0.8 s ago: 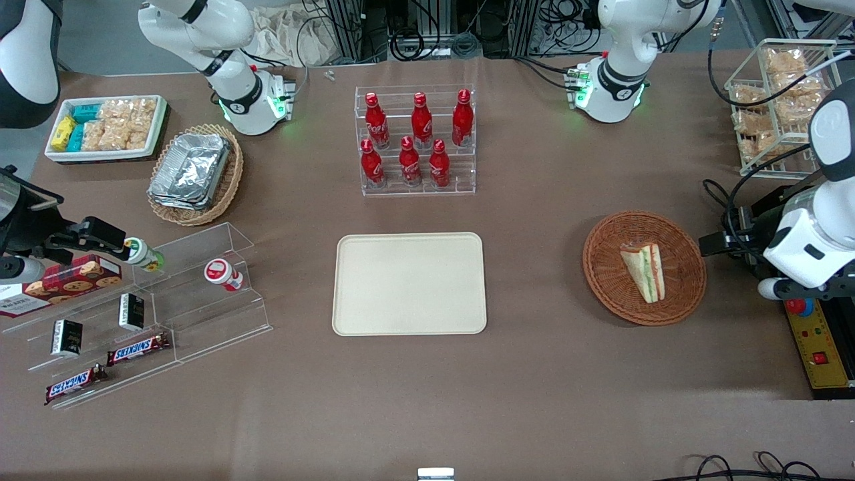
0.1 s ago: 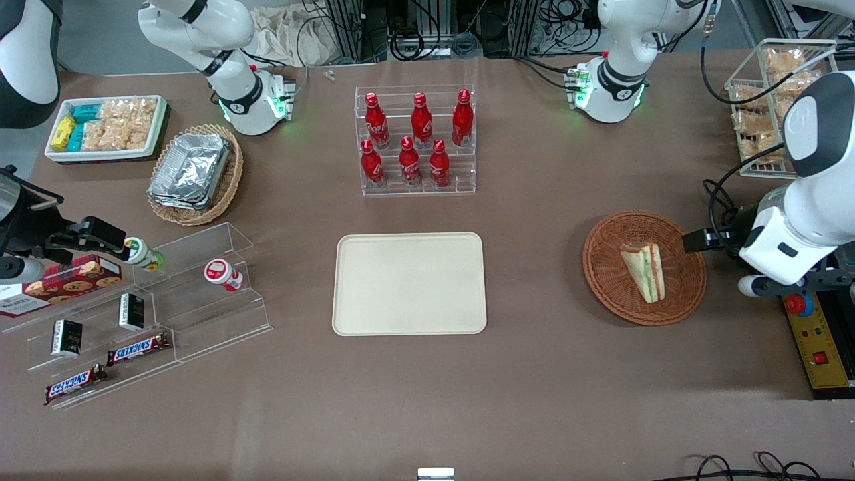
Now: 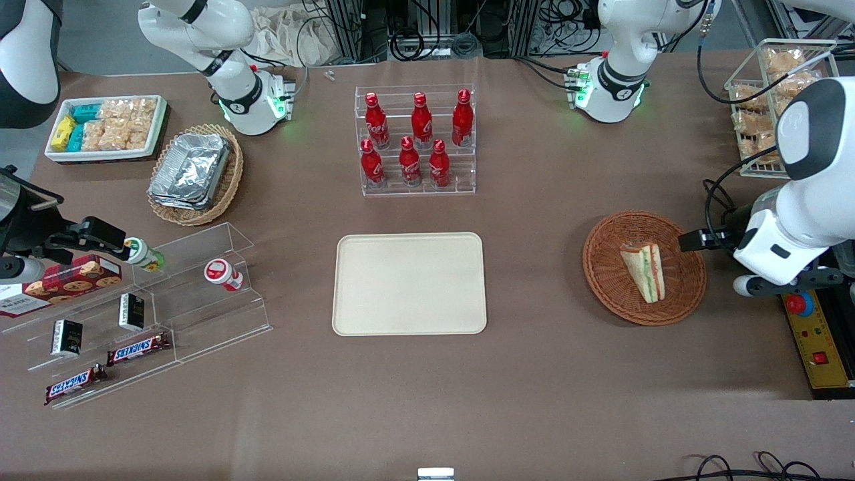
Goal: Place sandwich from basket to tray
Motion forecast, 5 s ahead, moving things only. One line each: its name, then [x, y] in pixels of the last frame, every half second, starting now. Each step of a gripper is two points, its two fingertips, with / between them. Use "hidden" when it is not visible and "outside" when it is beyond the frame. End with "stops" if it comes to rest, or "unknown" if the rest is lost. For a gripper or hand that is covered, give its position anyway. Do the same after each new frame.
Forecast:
wrapped triangular sandwich: [644, 271] [644, 271] [644, 271] [644, 271] [644, 271] [642, 267] [621, 262] [600, 256] [554, 256] [493, 269] [473, 282]
gripper: [686, 249]/[736, 242] [665, 247]/[709, 236] [647, 253]/[684, 239] [639, 261]/[673, 246] [636, 265]/[660, 253] [651, 254]/[657, 251] [682, 240]/[689, 237] [627, 237]/[633, 235] [555, 226]/[562, 226] [485, 249]/[491, 248] [469, 266]/[474, 265]

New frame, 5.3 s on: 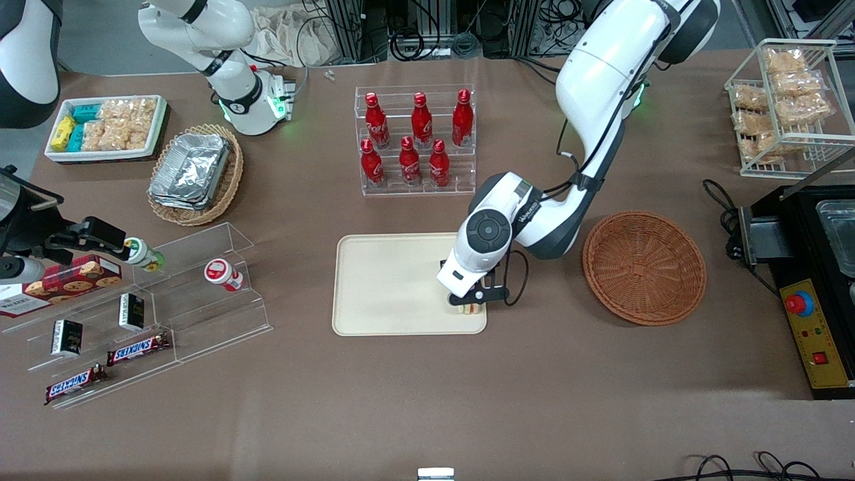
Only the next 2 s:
gripper: [465, 272]/[470, 272] [456, 276]/[475, 274] [470, 257]/[509, 249] [552, 250]/[597, 243] [660, 238]/[711, 241]

